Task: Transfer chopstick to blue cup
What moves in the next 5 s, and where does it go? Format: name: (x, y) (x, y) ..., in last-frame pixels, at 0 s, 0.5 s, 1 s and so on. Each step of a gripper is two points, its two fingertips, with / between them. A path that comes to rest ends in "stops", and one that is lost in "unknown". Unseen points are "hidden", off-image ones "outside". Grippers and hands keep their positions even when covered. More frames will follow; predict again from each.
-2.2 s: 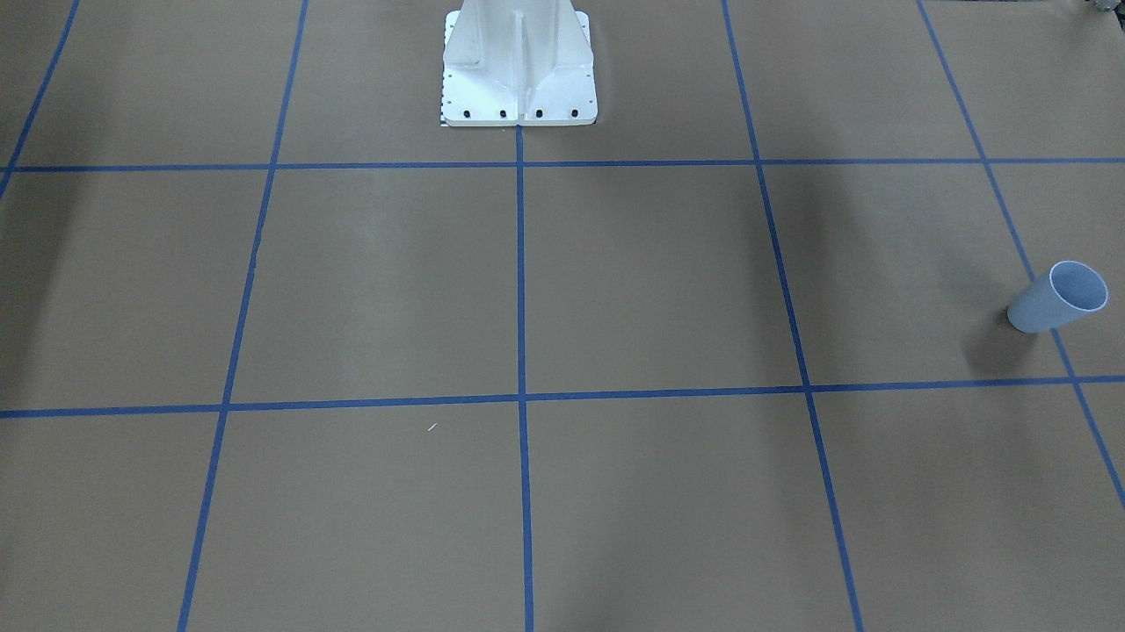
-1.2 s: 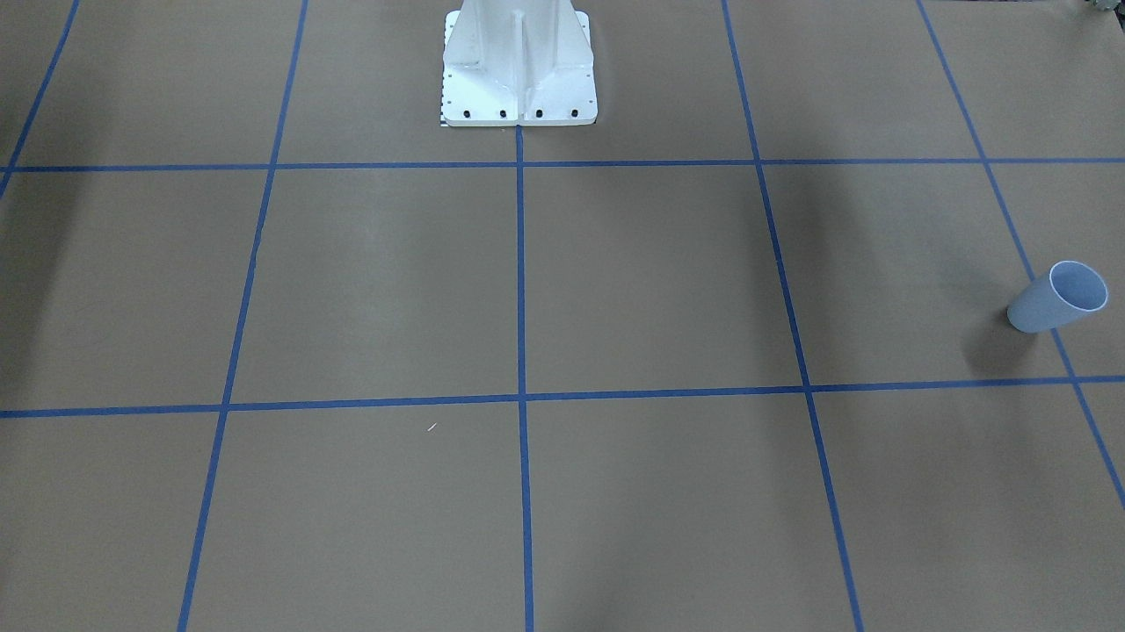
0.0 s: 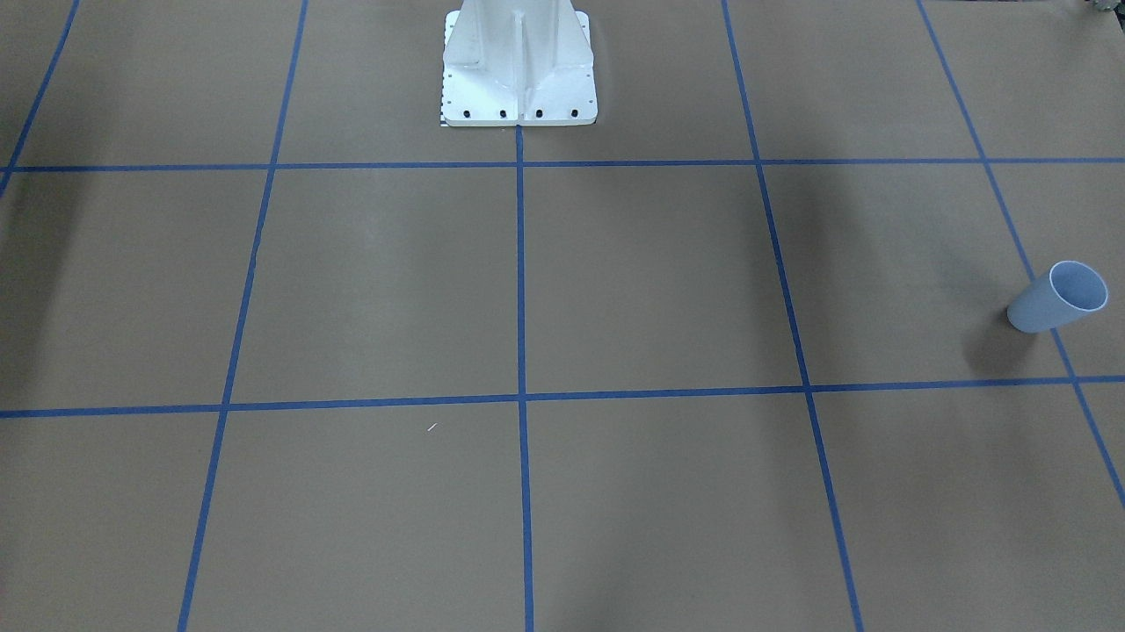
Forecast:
blue cup: (1058, 297) (1058, 297) (1058, 297) (1058, 297) (1058, 297) (1058, 297) (1053, 297) (1043, 298) (903, 305) (735, 312) (575, 320)
robot's left gripper: outside outside outside outside/(1108, 295) outside/(1080, 289) (1119, 292)/(1063, 286) (1103, 293)/(1065, 289) (1073, 297)/(1070, 297) (1053, 334)/(1050, 334) (805, 335)/(802, 336) (602, 313)/(599, 314)

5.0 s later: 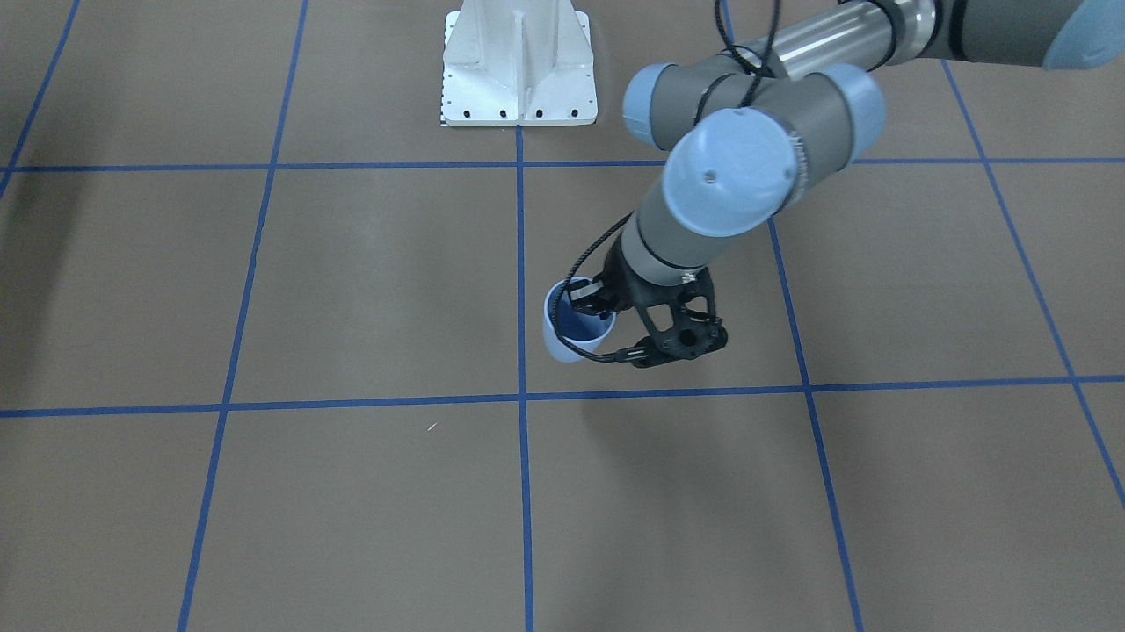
blue cup: (577, 320) (545, 327) (523, 331) stops
robot's left gripper: (609, 312)/(606, 312) (559, 327)/(556, 328) (552, 322)/(548, 323) (561, 312)/(530, 317) (609, 316)/(539, 328) (636, 320)/(566, 332) (646, 314)/(576, 325) stops

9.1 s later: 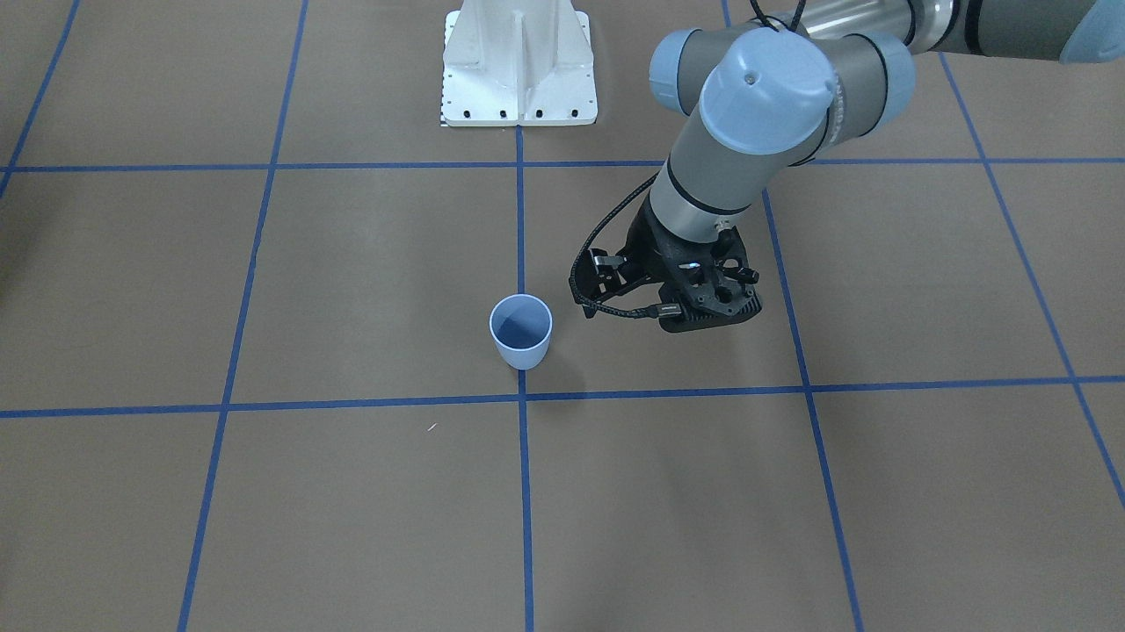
robot's left gripper: (660, 301)/(589, 309) (659, 301)/(588, 308) (657, 300)/(587, 308) (654, 299)/(583, 307) (651, 299)/(579, 306) (650, 299)/(578, 306) (650, 299)/(578, 306) (656, 302)/(585, 310) (660, 306)/(590, 314) (684, 315)/(612, 324) (755, 330)/(682, 340)

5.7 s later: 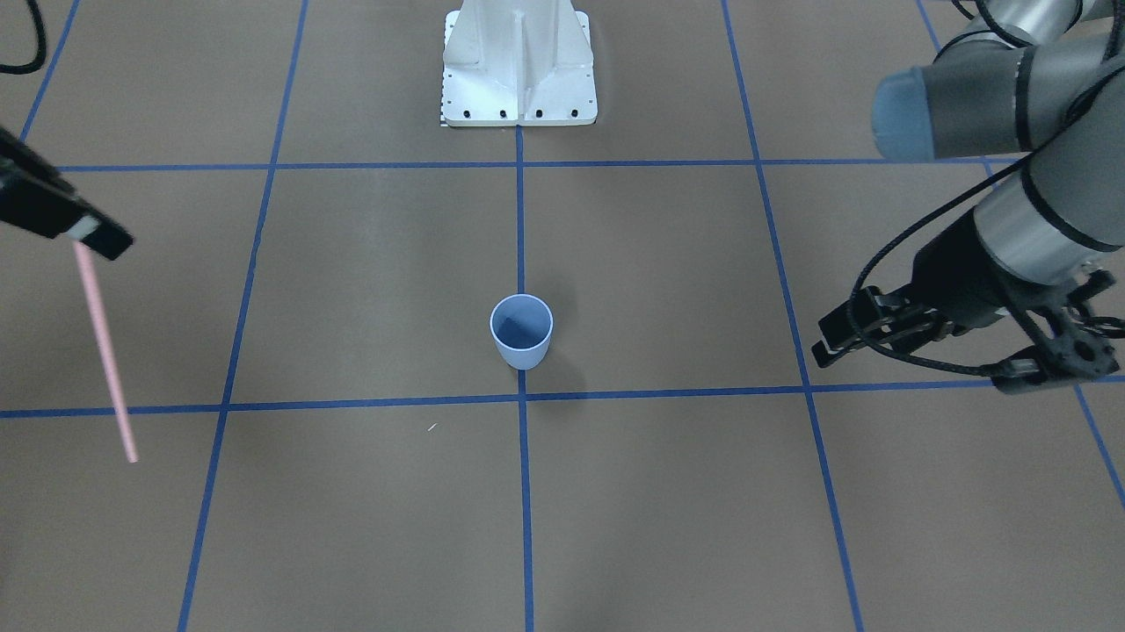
pink chopstick: (106, 349) (266, 296) (426, 243) (511, 226) (523, 242) (535, 259) (540, 277) (545, 293) stops
robot's left gripper: (908, 351)/(837, 357) (952, 355)/(881, 359) (957, 354)/(888, 359) (963, 359)/(893, 361) (965, 360)/(895, 363) (965, 361)/(895, 364) (965, 361)/(895, 364) (965, 360)/(895, 364) (986, 365)/(914, 366) outside/(1062, 368) outside
robot's right gripper: (188, 226)/(183, 221) (421, 181)/(415, 177) (515, 146)/(508, 143) (547, 156)/(541, 153) (557, 178)/(550, 175) (561, 199)/(555, 196) (562, 214)/(556, 211) (577, 224)/(544, 208) (548, 246)/(481, 224) (308, 290)/(231, 281) (36, 282)/outside

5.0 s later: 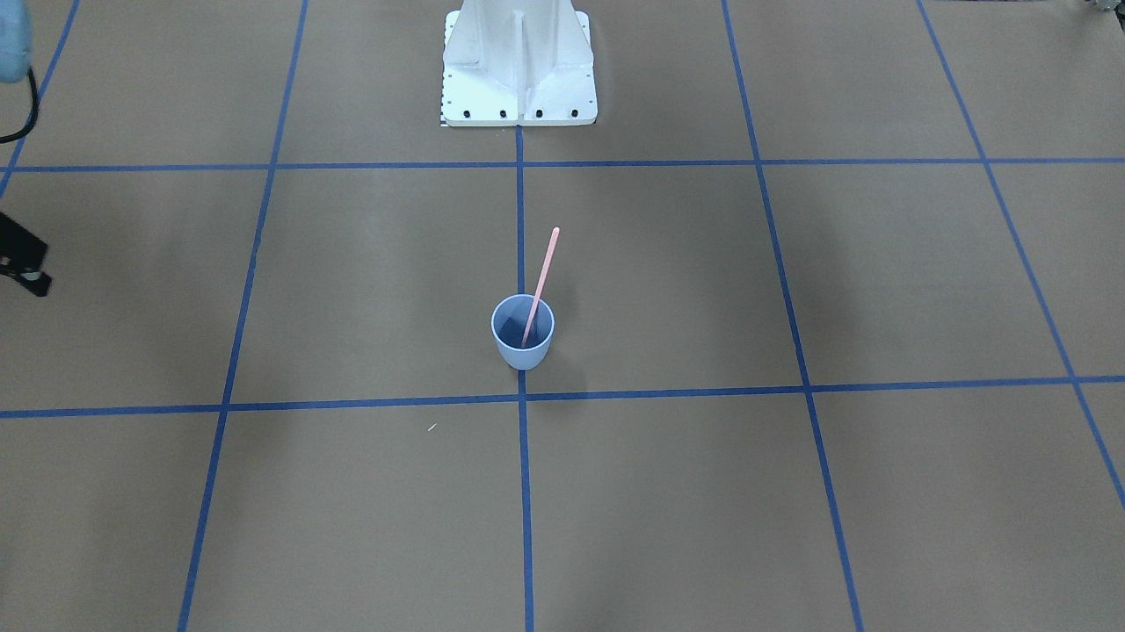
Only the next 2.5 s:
robot's right gripper: (52, 283)/outside outside outside outside outside outside

